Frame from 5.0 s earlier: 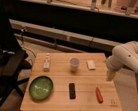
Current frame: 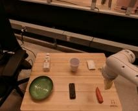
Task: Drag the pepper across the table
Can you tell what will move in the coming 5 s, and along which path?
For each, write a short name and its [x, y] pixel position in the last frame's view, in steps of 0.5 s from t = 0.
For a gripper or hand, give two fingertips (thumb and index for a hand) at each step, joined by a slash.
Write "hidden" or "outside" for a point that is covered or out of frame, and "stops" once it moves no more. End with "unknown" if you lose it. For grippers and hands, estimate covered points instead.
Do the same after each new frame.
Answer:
white robot hand: [99, 69]/[105, 89] [98, 70]/[105, 90] [97, 71]/[105, 91] [96, 73]/[105, 91] [95, 74]/[104, 92] [94, 75]/[104, 93] [93, 77]/[104, 94] [93, 78]/[103, 95] [92, 79]/[103, 95] [91, 80]/[103, 96] [90, 82]/[102, 97]
robot's right gripper: [106, 88]/[99, 71] [106, 90]/[98, 72] [106, 91]/[98, 74] [106, 92]/[97, 75] [105, 93]/[96, 77] [104, 94]/[94, 78] [104, 95]/[93, 80] [104, 96]/[93, 81] [103, 96]/[92, 82] [103, 96]/[91, 82] [103, 96]/[91, 83]

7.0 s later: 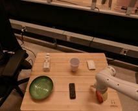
red pepper: [99, 95] [99, 95] [98, 95] [98, 95] [98, 95] [98, 94] [98, 92] [98, 91] [97, 89] [97, 87] [97, 86]
white robot hand: [91, 86]/[103, 101] [90, 90]/[103, 106] [90, 91]/[99, 102] [94, 93]/[99, 102] [95, 94]/[99, 101] [95, 92]/[99, 100] [95, 91]/[99, 99] [94, 90]/[98, 97] [94, 88]/[98, 95] [94, 87]/[98, 94] [94, 85]/[97, 92]
robot's right gripper: [104, 101]/[92, 89] [104, 105]/[92, 93] [100, 100]/[95, 96] [99, 100]/[97, 98] [98, 98]/[97, 97] [99, 97]/[98, 96] [98, 95]/[97, 95] [98, 94]/[97, 93] [98, 93]/[97, 92] [98, 91]/[97, 90] [97, 90]/[96, 89]

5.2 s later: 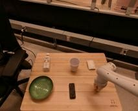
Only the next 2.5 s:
red pepper: [97, 85] [97, 84] [96, 82] [96, 81] [96, 80] [95, 78]
white robot hand: [94, 85]/[97, 91] [94, 83]/[97, 90] [93, 82]/[96, 88] [93, 81]/[96, 87] [93, 79]/[96, 86] [93, 78]/[95, 84]
robot's right gripper: [97, 89]/[97, 89] [97, 88]/[96, 87] [97, 86]/[96, 86] [96, 85]/[96, 85] [96, 84]/[95, 83] [96, 83]/[95, 82]

